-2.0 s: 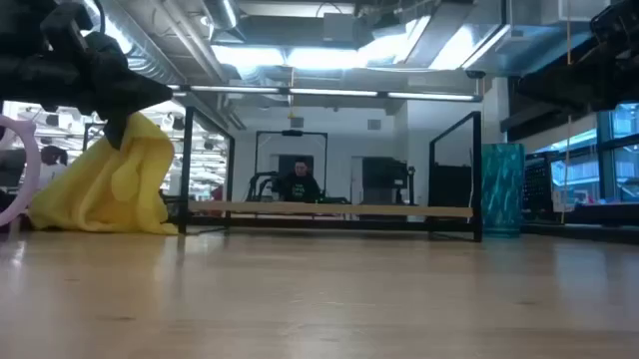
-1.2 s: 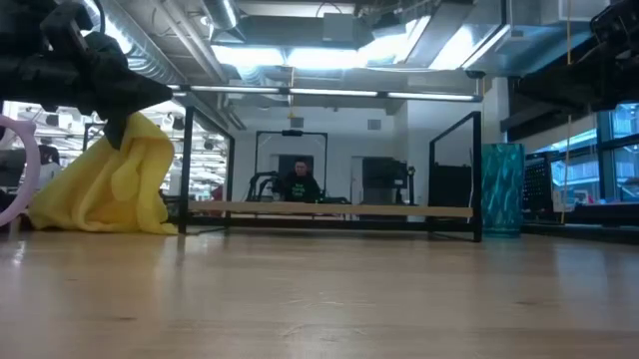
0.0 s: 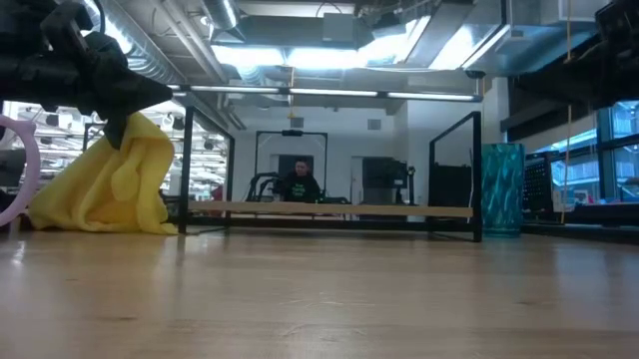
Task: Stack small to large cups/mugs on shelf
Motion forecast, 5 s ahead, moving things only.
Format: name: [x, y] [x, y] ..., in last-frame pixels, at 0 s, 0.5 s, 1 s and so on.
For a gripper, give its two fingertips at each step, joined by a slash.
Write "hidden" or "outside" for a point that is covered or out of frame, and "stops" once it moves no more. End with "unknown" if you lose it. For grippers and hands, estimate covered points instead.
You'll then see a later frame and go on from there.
robot's right gripper: [517, 76]/[513, 78] outside outside outside outside outside outside [582, 24]/[580, 32] outside/[637, 24] outside outside

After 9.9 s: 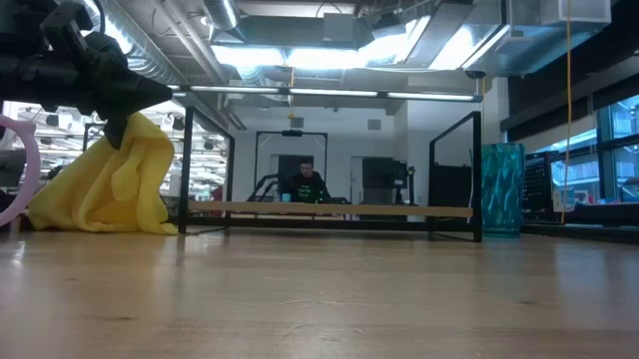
red and white patterned mug: hidden [595, 98] [391, 104] [341, 139] [334, 167] [337, 172] stops
robot's right gripper: outside [578, 80]/[576, 84] [374, 85]/[376, 87] [347, 131]/[349, 132] [347, 162]/[349, 163] [351, 159]/[354, 160] [354, 156]/[362, 158] [367, 117]/[375, 119] [405, 97]/[414, 100] [460, 134]/[471, 134] [488, 136]/[501, 135]

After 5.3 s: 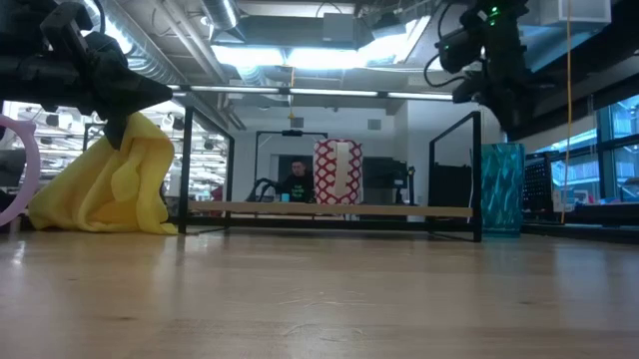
teal textured tumbler: [501, 189] [501, 189] [512, 199] [524, 208] [533, 212] [542, 212] [551, 212] stops
robot's right gripper: [510, 135]/[524, 133] [514, 148]/[530, 148] [512, 153]/[526, 152] [508, 154]/[522, 153] [535, 164]/[540, 161] [530, 133]/[547, 140] [529, 147]/[547, 155] [537, 116]/[551, 121] [508, 129]/[509, 129] [527, 149]/[528, 149] [511, 149]/[513, 149]

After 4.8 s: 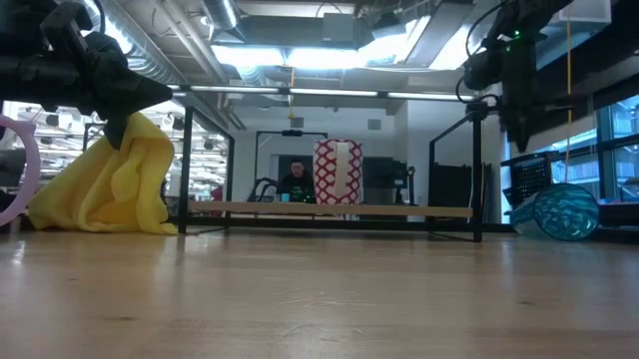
robot's right gripper: [517, 153]/[519, 153] [438, 147]/[439, 147] [461, 160]/[462, 160] [480, 162]/[482, 163] [441, 157]/[443, 158] [440, 156]/[441, 157] [403, 127]/[404, 129] [394, 107]/[395, 110] [386, 96]/[387, 100] outside outside/[385, 0]

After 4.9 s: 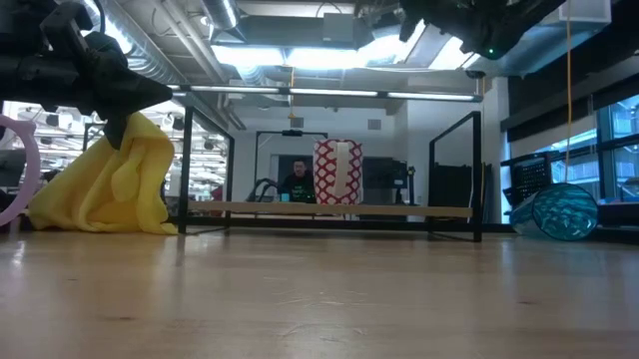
teal textured tumbler: [554, 212] [554, 212] [554, 212] [554, 212] [554, 212] [554, 212] [554, 212] [554, 212] [558, 212] [575, 212] [588, 212]
robot's right gripper: outside [397, 102]/[398, 105] [432, 104]/[433, 108] [442, 108]/[443, 111] [458, 121]/[458, 124] [467, 148]/[467, 149] [480, 167]/[480, 167] [494, 194]/[494, 194] [515, 198]/[515, 198] [517, 213]/[517, 213] [546, 206]/[546, 206]

